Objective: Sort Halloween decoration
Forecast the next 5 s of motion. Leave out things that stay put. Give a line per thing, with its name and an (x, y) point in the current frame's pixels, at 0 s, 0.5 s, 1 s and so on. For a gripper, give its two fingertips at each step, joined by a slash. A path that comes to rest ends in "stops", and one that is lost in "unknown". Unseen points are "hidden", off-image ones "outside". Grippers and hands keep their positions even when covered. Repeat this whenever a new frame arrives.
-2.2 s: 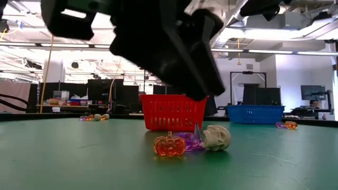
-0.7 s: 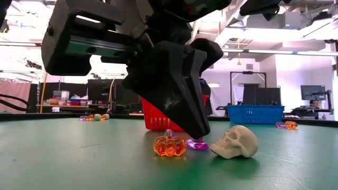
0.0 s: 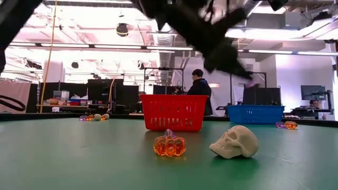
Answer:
purple witch hat: (250, 83) (243, 93) (247, 99) hidden hidden hidden hidden hidden hidden hidden hidden
robot's left gripper: (251, 79)/(251, 79) (245, 84)/(245, 84) (243, 96)/(244, 96) (203, 75)/(206, 77) (119, 33)/(120, 34) (119, 4)/outside (115, 3)/outside (115, 2)/outside (115, 2)/outside stops
robot's right gripper: outside outside outside outside (281, 2)/(277, 8) outside outside outside outside outside outside

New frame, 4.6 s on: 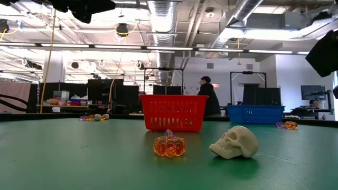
purple witch hat: hidden (322, 134) (277, 109) (248, 92) hidden hidden hidden hidden hidden hidden hidden
robot's left gripper: (115, 4)/outside (115, 4)/(111, 0) (115, 5)/(111, 1) (114, 6)/(110, 3) (114, 6)/(110, 3) (114, 7)/(110, 3) (114, 10)/(110, 5) (112, 14)/(108, 9) stops
robot's right gripper: outside (317, 141)/(315, 140) (268, 114)/(268, 114) (240, 83)/(240, 83) (245, 95)/(246, 94) (252, 95)/(255, 96) (295, 90)/(296, 92) outside outside outside outside

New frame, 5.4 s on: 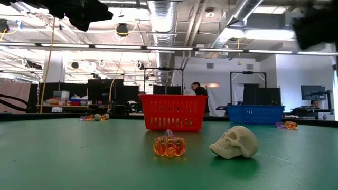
white toy skull: hidden (332, 132) (332, 132) (332, 132) (302, 130) (253, 126) (243, 125) (233, 123) (217, 126) (202, 127) (202, 126)
robot's right gripper: outside (285, 89)/(285, 91) outside/(337, 121) outside (328, 126)/(327, 127) (229, 83)/(230, 85) (229, 79)/(228, 86) (227, 130)/(231, 127) (224, 131)/(228, 129) (211, 123)/(218, 124) (199, 125)/(205, 125)

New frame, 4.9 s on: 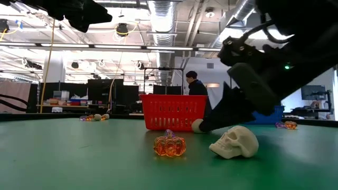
red plastic basket: (174, 112) (170, 112) (167, 112) stops
robot's right gripper: (202, 126)/(209, 126) (194, 129)/(200, 129) (198, 132)/(200, 132) (201, 64)/(201, 69) (171, 72)/(175, 77) (202, 58)/(202, 73) outside outside outside outside outside

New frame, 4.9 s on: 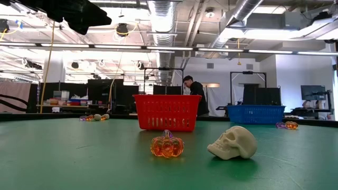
robot's left gripper: (111, 20)/(107, 16) (111, 20)/(107, 16) (110, 24)/(105, 21) (110, 24)/(105, 20) (110, 25)/(105, 21) (102, 13)/(90, 5) outside outside outside outside outside
robot's right gripper: outside (252, 66)/(252, 66) (212, 70)/(212, 70) (239, 95)/(240, 94) (243, 98)/(247, 97) (226, 70)/(229, 71) (250, 11)/(250, 16) (258, 14)/(258, 18) (257, 14)/(257, 18) (253, 15)/(254, 18) (250, 20)/(252, 23)

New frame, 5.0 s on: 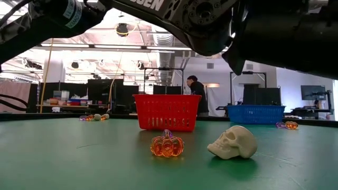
robot's left gripper: outside outside outside outside outside outside (324, 127)/(336, 139) (258, 7)/(262, 15) outside outside outside
robot's right gripper: (250, 20)/(252, 23) (250, 20)/(252, 23) (250, 20)/(252, 23) (251, 20)/(252, 23) (245, 28)/(246, 31) (239, 50)/(241, 50) (259, 10)/(257, 17) outside outside outside outside

